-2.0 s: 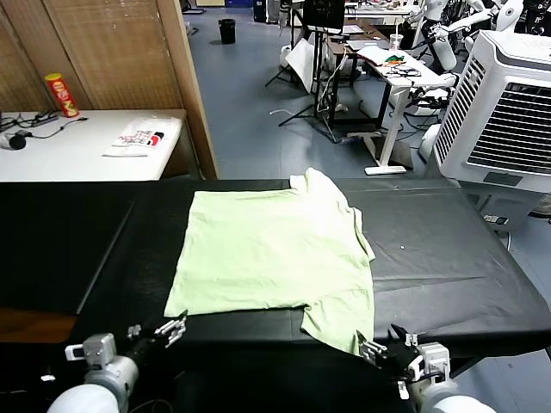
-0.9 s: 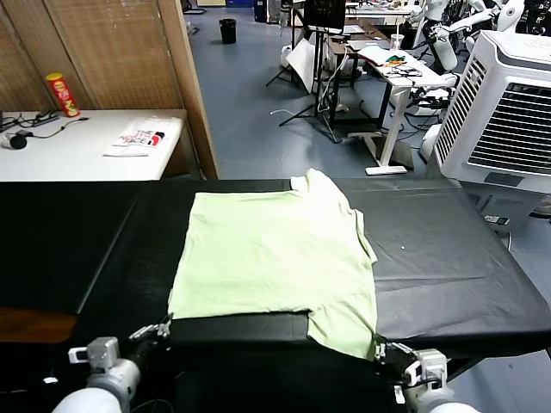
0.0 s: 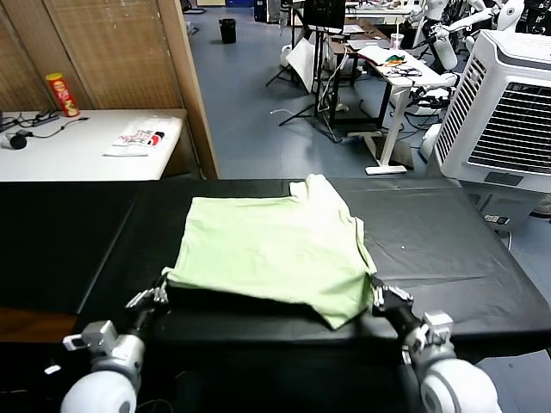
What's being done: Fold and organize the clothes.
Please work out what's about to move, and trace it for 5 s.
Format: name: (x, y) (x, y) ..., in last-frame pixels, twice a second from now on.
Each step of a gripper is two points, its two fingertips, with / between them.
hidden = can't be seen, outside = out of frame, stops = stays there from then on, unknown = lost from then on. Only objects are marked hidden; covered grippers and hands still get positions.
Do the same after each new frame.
light green shirt: (280, 246) (273, 236) (272, 234) (272, 234) (272, 234) (273, 235) (274, 246) (273, 258) (271, 265) stops
robot's left gripper: (168, 272)/(171, 272) (164, 265)/(167, 264) (165, 261)/(168, 260) (152, 270)/(184, 266) (154, 278)/(185, 273) (170, 278)/(174, 277) (159, 286)/(162, 286) (154, 302)/(157, 302) (133, 300)/(168, 300) (153, 238)/(186, 238) (175, 221)/(202, 219)
robot's right gripper: (367, 260)/(364, 260) (357, 248)/(355, 248) (356, 245)/(350, 246) (377, 258)/(347, 265) (360, 275)/(345, 279) (362, 277)/(359, 278) (373, 297)/(369, 297) (372, 321)/(366, 323) (392, 289)/(357, 298) (387, 215)/(356, 220) (360, 206)/(334, 207)

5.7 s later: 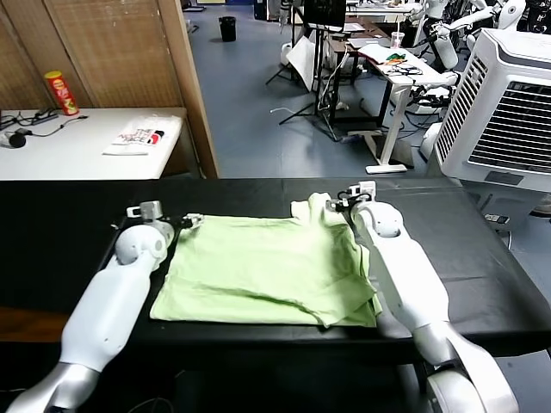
light green shirt: (270, 268) (268, 266) (268, 266) (268, 266) (268, 266) (268, 266) (268, 266) (267, 266) (264, 268) (264, 277) (264, 284)
robot's left gripper: (181, 218)/(206, 215) (193, 218)/(195, 217) (194, 217)/(196, 217) (194, 216)/(196, 216) (188, 215)/(190, 215) (189, 219)/(192, 219) (189, 220)/(191, 220) (185, 218)/(188, 217) (174, 221)/(177, 221) (166, 241)/(169, 241) (167, 256)/(169, 257)
robot's right gripper: (353, 202)/(328, 203) (339, 206)/(333, 206) (338, 203)/(336, 203) (345, 200)/(343, 200) (351, 200)/(349, 200) (350, 203)/(328, 202) (342, 206)/(333, 205) (340, 202)/(338, 202) (350, 212)/(348, 212) (358, 239)/(356, 240) (359, 261)/(357, 262)

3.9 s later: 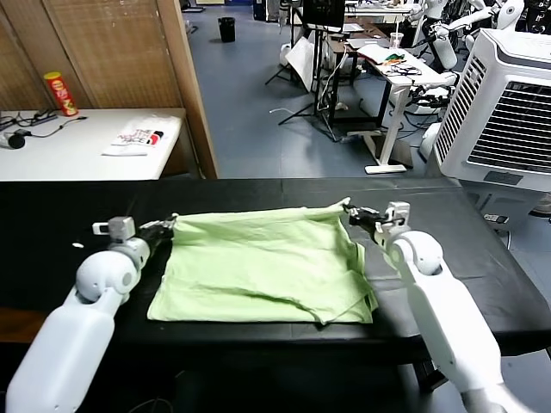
light green shirt: (264, 266) (264, 275) (264, 284) (264, 287) (264, 288) (264, 288) (264, 288) (262, 285) stops
robot's left gripper: (176, 218)/(179, 218) (166, 238)/(169, 238) (167, 253)/(169, 253) (162, 269)/(164, 269) (161, 283)/(166, 284) (150, 265)/(183, 266) (157, 262)/(187, 259) (172, 261)/(175, 260) (168, 252)/(175, 251) (146, 253)/(178, 251) (154, 277)/(185, 274)
robot's right gripper: (347, 207)/(345, 207) (359, 234)/(357, 235) (359, 257)/(356, 257) (358, 269)/(355, 270) (362, 269)/(355, 271) (373, 240)/(343, 248) (349, 237)/(325, 242) (343, 239)/(337, 240) (342, 240)/(339, 240) (368, 235)/(338, 240) (377, 237)/(345, 242)

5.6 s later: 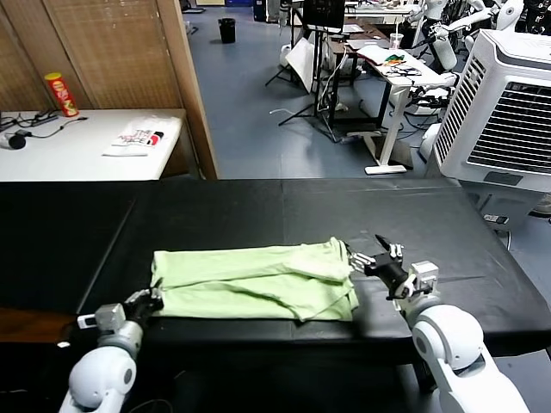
light green shirt: (253, 282) (191, 277) (206, 275) (222, 274) stops
robot's left gripper: (164, 281)/(167, 280) (91, 260)/(96, 260) (188, 258)/(191, 258) (239, 253)/(243, 253) (244, 253)/(260, 251) (192, 249)/(225, 247) (174, 259)/(207, 256) (168, 256)/(200, 252) (164, 264)/(196, 259) stops
robot's right gripper: (376, 236)/(345, 242) (382, 241)/(350, 245) (392, 248)/(359, 252) (393, 252)/(360, 256) (373, 251)/(341, 258) (293, 252)/(265, 268) (254, 261)/(228, 284) (310, 259)/(280, 276) (267, 261)/(238, 281) (291, 262)/(262, 279) (275, 265)/(245, 283)

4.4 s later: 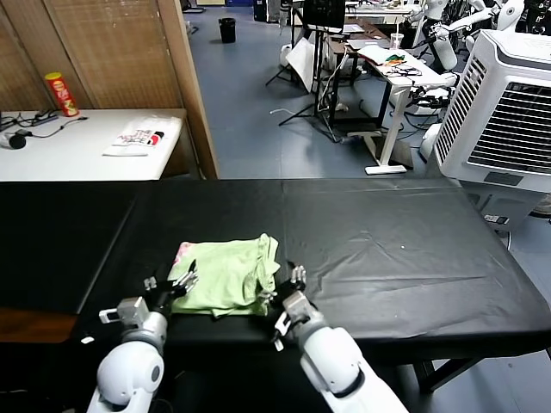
light green shirt: (223, 276) (223, 276) (224, 275) (224, 275) (224, 275) (205, 273) (158, 265) (112, 258) (119, 253) (169, 257) (203, 269)
robot's left gripper: (167, 266)/(199, 261) (165, 268)/(196, 263) (162, 270)/(194, 264) (166, 275)/(193, 265) (170, 277)/(190, 262) (179, 264)/(181, 262) (144, 253)/(147, 252) (79, 234)/(83, 235) (96, 222)/(100, 222) (201, 231)/(204, 231) (217, 230)/(248, 235)
robot's right gripper: (281, 263)/(253, 281) (284, 264)/(253, 282) (287, 261)/(257, 277) (295, 261)/(262, 275) (295, 260)/(262, 274) (298, 261)/(266, 275) (318, 261)/(286, 273) (321, 260)/(288, 272) (324, 264)/(292, 275) (341, 270)/(308, 278) (318, 271)/(287, 277)

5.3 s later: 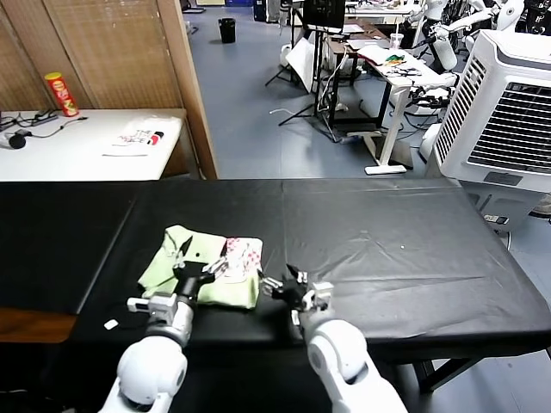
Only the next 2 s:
light green shirt: (203, 269) (206, 268) (235, 262) (252, 258) (252, 258)
robot's left gripper: (200, 236)/(235, 240) (184, 243)/(220, 246) (169, 255)/(205, 256) (158, 277)/(195, 276) (141, 318)/(180, 315)
robot's right gripper: (290, 269)/(261, 273) (263, 265)/(248, 266) (300, 251)/(295, 251) (372, 262)/(339, 269) (413, 309)/(372, 315)

